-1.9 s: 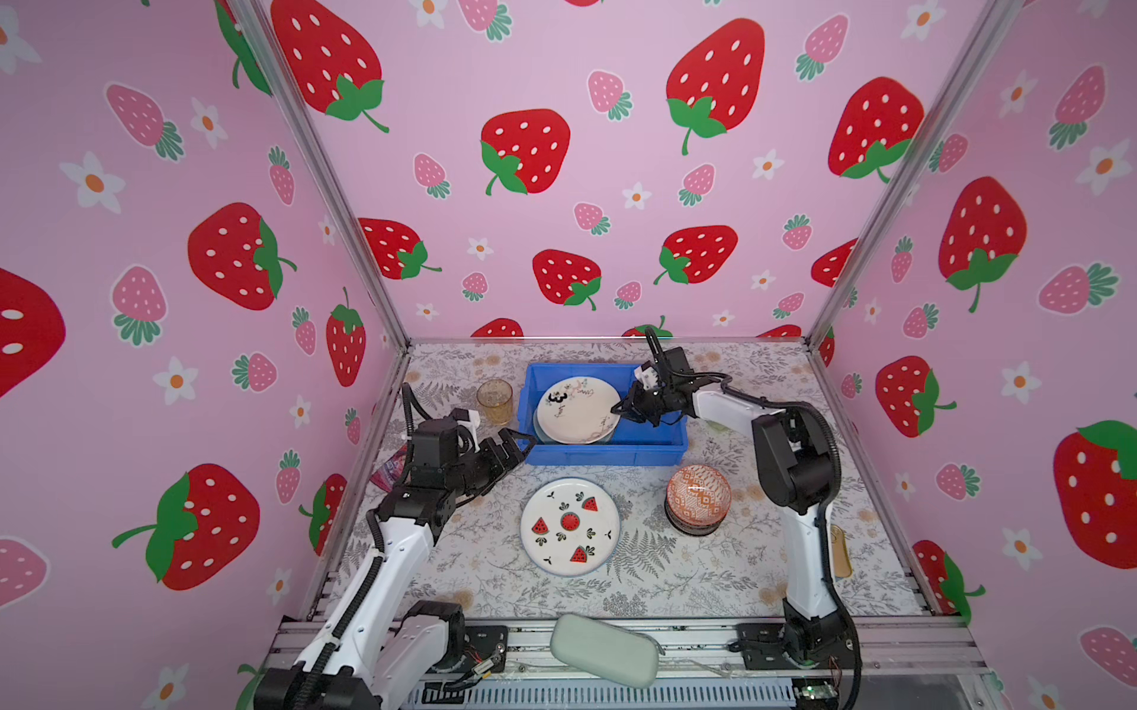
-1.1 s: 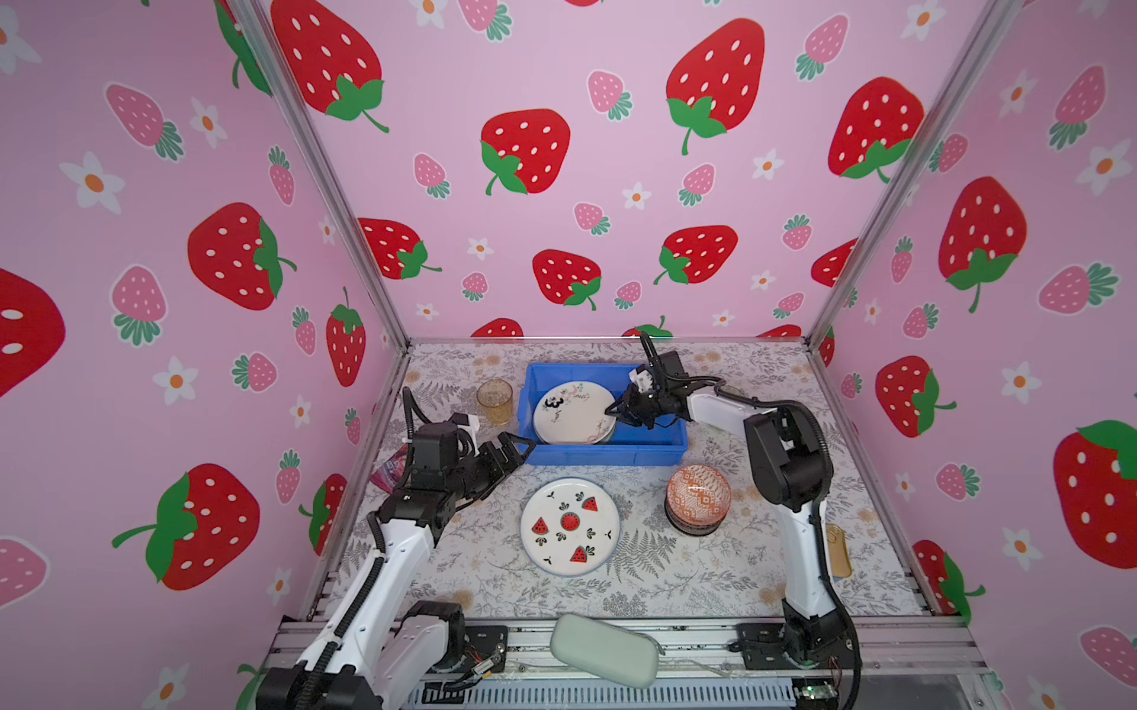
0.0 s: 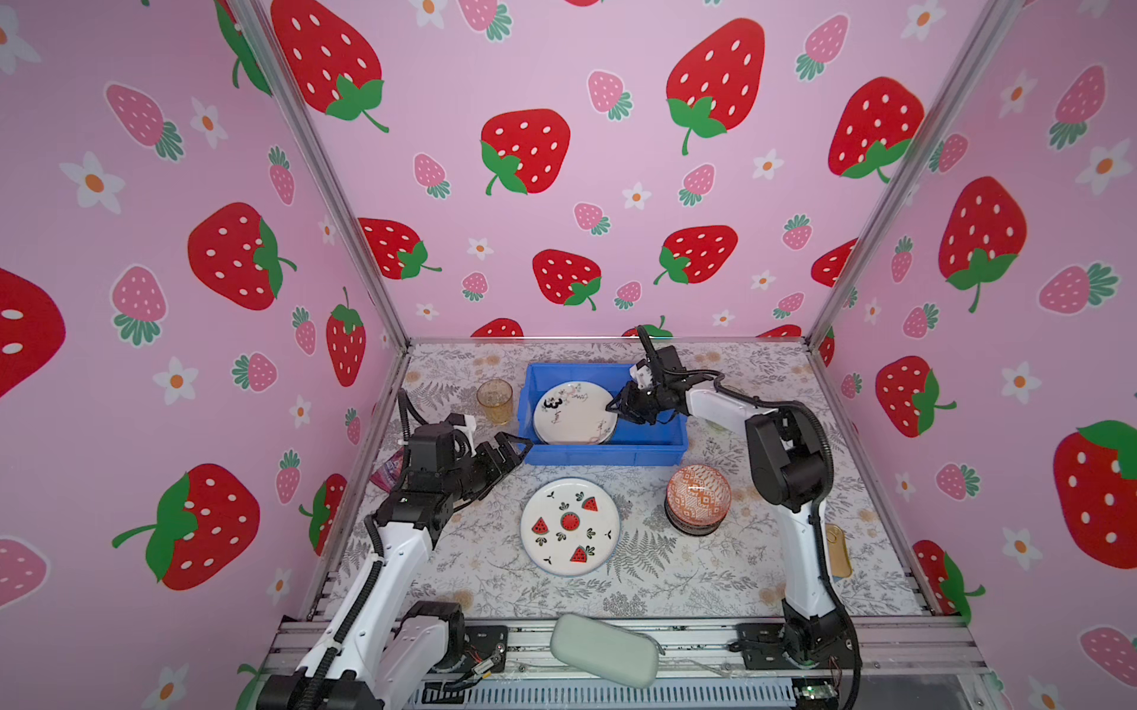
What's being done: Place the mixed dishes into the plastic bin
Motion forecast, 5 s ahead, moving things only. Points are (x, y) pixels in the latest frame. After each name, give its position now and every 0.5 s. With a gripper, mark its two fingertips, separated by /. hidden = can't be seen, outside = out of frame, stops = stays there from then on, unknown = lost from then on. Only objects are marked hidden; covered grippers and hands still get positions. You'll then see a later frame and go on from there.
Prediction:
robot's left gripper: (504, 467)/(529, 444) (505, 467)/(529, 444) (501, 477)/(528, 453) (491, 512)/(522, 486) (508, 541)/(535, 516) (516, 538)/(538, 519) stops
robot's right gripper: (605, 408)/(612, 414) (611, 409)/(619, 414) (613, 387)/(631, 396) (605, 386)/(639, 392) (628, 409)/(661, 410) (635, 410)/(662, 409) (613, 463)/(642, 458) (605, 505)/(638, 503) (595, 508)/(628, 509) (591, 513)/(626, 515) (585, 514)/(619, 517)

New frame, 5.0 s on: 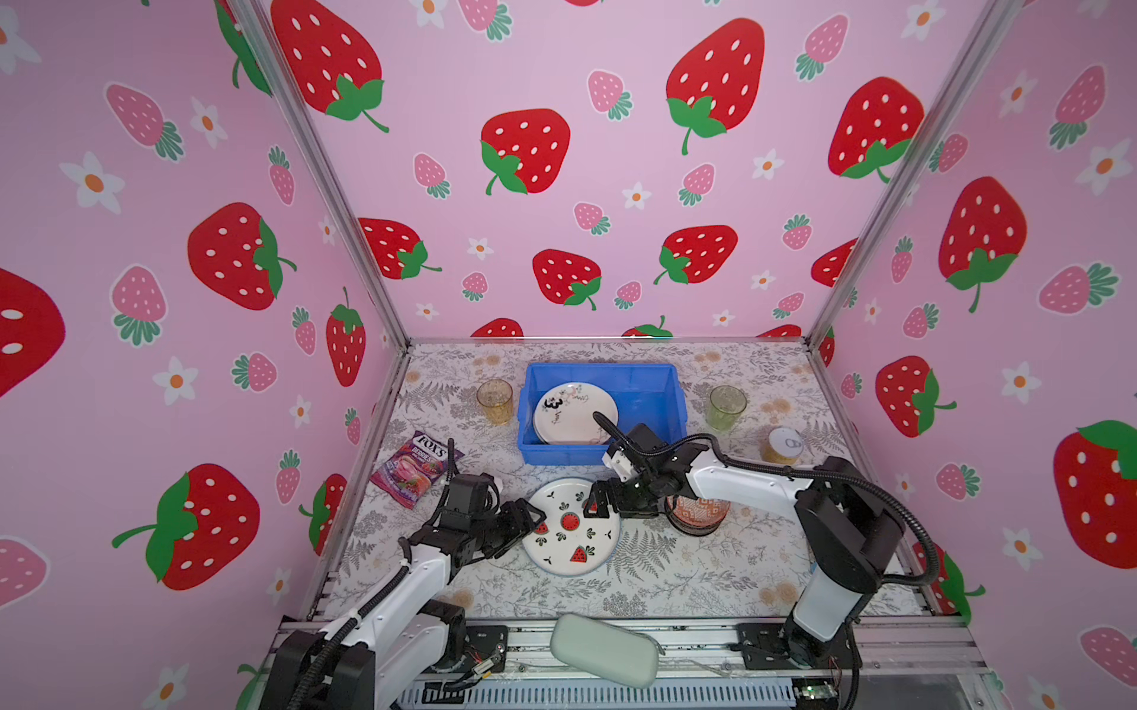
white watermelon-pattern plate: (570, 525) (570, 525) (570, 524) (570, 521) (568, 519) (565, 517) (565, 518) (563, 518) (563, 515) (564, 495) (570, 473)
robot's left gripper: (523, 533)/(544, 516) (523, 532)/(544, 516) (524, 531)/(544, 516) (526, 531)/(546, 515) (533, 524)/(546, 513) (536, 521)/(544, 515) (535, 527)/(542, 521) (536, 525)/(538, 523) (535, 525)/(538, 522) (535, 505)/(538, 502) (540, 484)/(542, 482)
robot's right gripper: (585, 514)/(619, 517) (583, 518)/(617, 521) (581, 517)/(615, 520) (580, 515)/(614, 519) (577, 516)/(611, 520) (576, 514)/(609, 518) (575, 512)/(608, 515) (578, 509)/(611, 512) (580, 493)/(613, 496) (592, 464)/(623, 468) (618, 436)/(642, 443)

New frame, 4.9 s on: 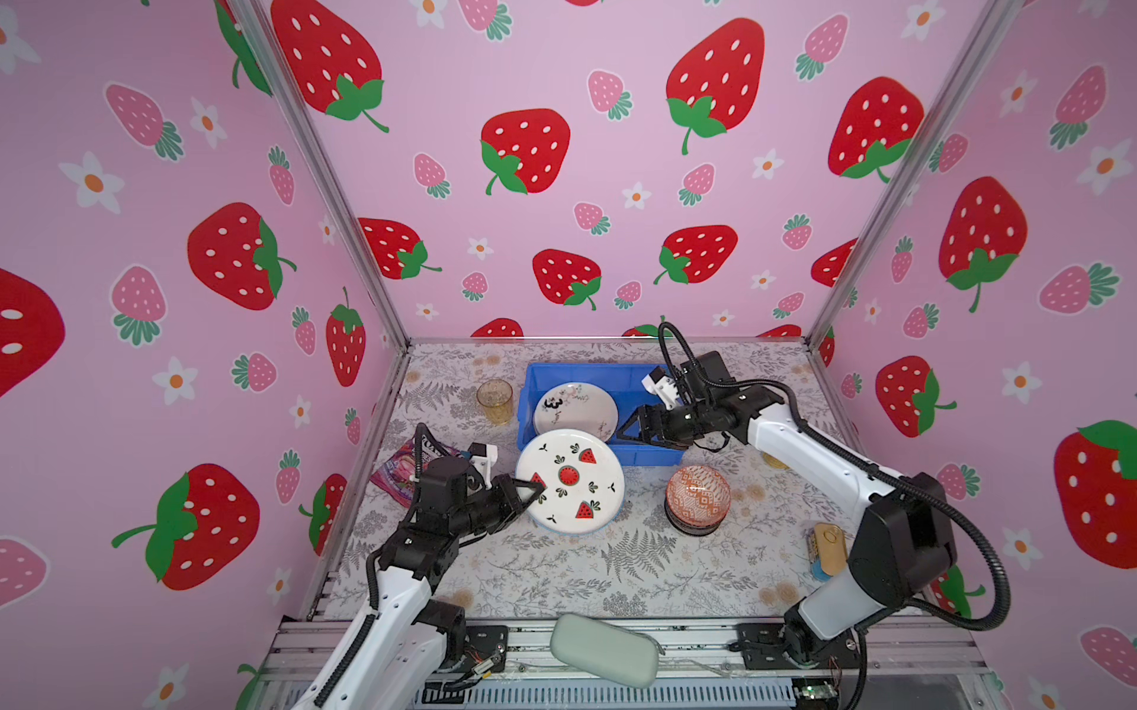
white watermelon-pattern plate: (568, 479) (577, 447) (581, 441) (583, 435) (581, 438) (588, 434) (593, 406) (592, 402) (585, 399) (577, 407) (576, 410)
robot's left gripper: (539, 490)/(541, 487) (547, 457)/(549, 455) (551, 451)/(553, 448) (552, 446)/(554, 443) (548, 451)/(555, 444) (540, 457)/(558, 441) (510, 450)/(530, 429) stops
robot's right gripper: (617, 436)/(642, 443) (617, 441)/(637, 448) (616, 436)/(626, 443) (620, 434)/(623, 437) (620, 433)/(622, 435) (626, 431)/(628, 433) (630, 404)/(631, 406) (624, 404)/(625, 406) (616, 401)/(617, 403) (609, 409)/(610, 411) (605, 409)/(607, 412)

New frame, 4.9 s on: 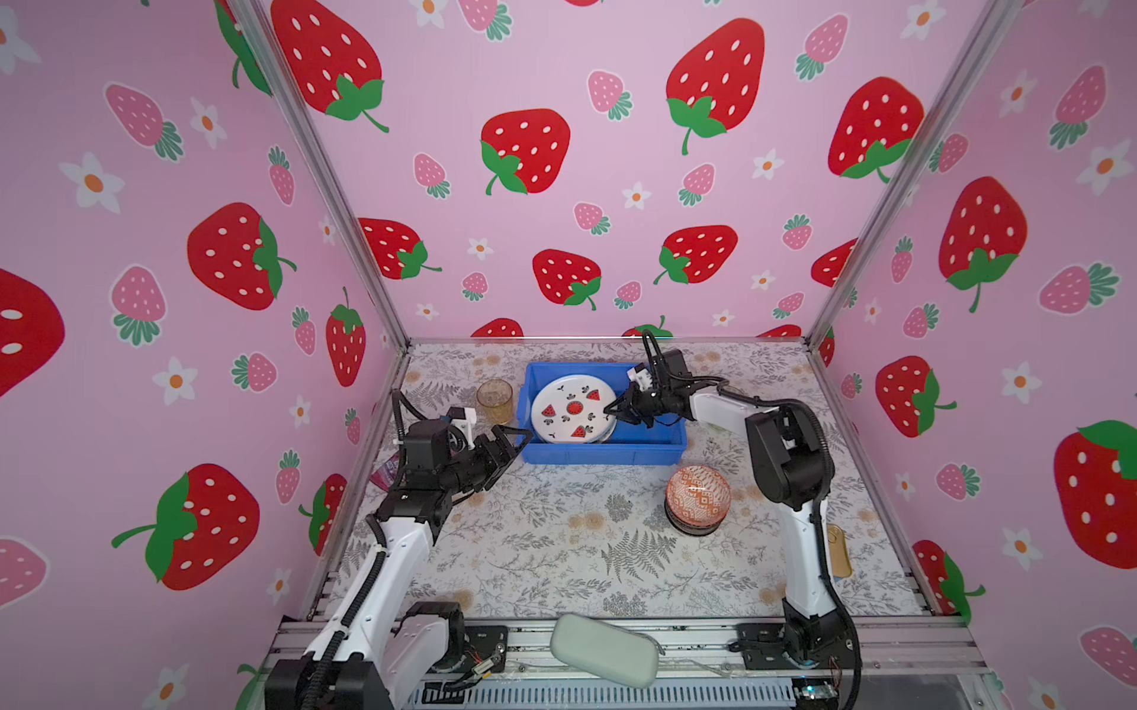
robot's left gripper: (511, 456)/(529, 434) (512, 457)/(530, 435) (512, 457)/(530, 435) (512, 456)/(530, 434) (512, 457)/(529, 435) (511, 462)/(530, 440) (514, 430)/(545, 414) (529, 444)/(561, 436) (528, 450)/(560, 441) (551, 468)/(586, 460) (567, 473)/(604, 466)
robot's right gripper: (605, 410)/(607, 411) (606, 404)/(613, 411) (609, 402)/(620, 411) (613, 396)/(626, 403) (608, 398)/(621, 405) (607, 398)/(620, 405) (626, 361)/(656, 370) (685, 399)/(728, 410) (720, 454)/(754, 462) (720, 486)/(741, 490) (717, 491)/(730, 494)

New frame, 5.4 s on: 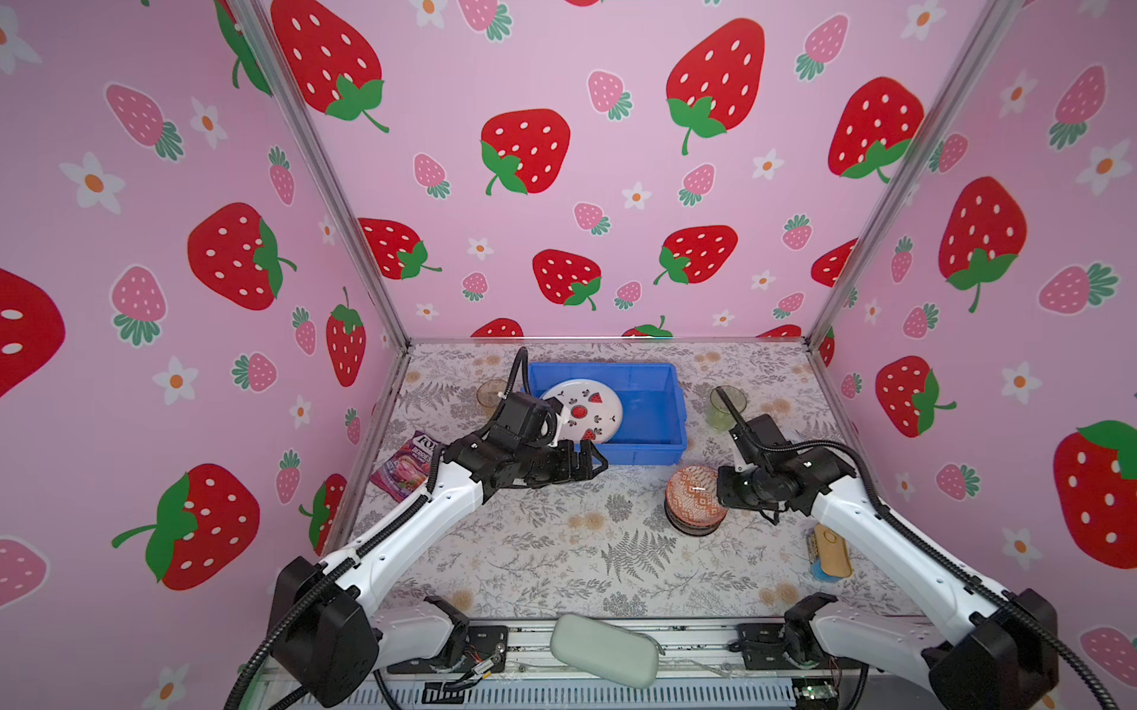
red patterned bowl: (698, 493) (695, 492) (695, 490) (694, 485) (693, 479) (692, 477) (690, 476) (687, 476) (681, 476) (675, 476) (657, 422)
robot's left gripper: (569, 472)/(606, 465) (571, 471)/(608, 464) (574, 474)/(610, 466) (601, 482)/(639, 474) (635, 476)/(675, 473) (647, 480)/(673, 481) (651, 480)/(671, 481) (659, 478)/(667, 478) (659, 477)/(662, 477) (649, 476)/(651, 476) (623, 422)/(625, 421)
robot's right gripper: (717, 494)/(727, 495) (723, 494)/(725, 495) (724, 494)/(725, 494) (723, 484)/(724, 484) (723, 478)/(724, 478) (720, 476)/(721, 476) (717, 476)/(719, 476) (717, 476)/(718, 476) (714, 476)/(716, 476) (700, 441)/(734, 447) (721, 418)/(758, 431)

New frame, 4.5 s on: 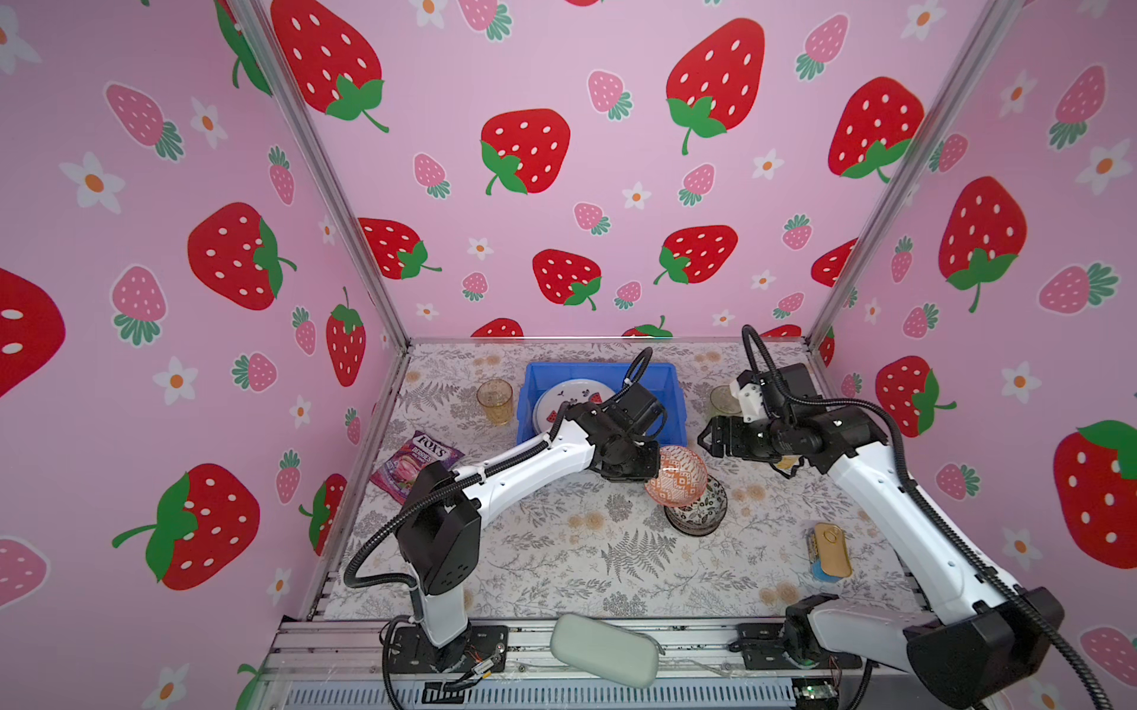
red patterned bowl: (675, 476) (657, 422) (648, 394) (652, 402) (654, 414) (654, 422) (653, 424) (651, 428) stops
robot's left gripper: (649, 476)/(651, 476) (623, 422)/(625, 421) (626, 396)/(629, 395) (630, 405)/(632, 404) (632, 422)/(634, 422) (632, 429)/(634, 428) (631, 430)/(633, 430) (628, 434)/(630, 434) (628, 440)/(630, 439) (626, 442)/(638, 439) (622, 440)/(644, 435)
robot's right gripper: (700, 441)/(734, 447) (721, 418)/(758, 431) stops

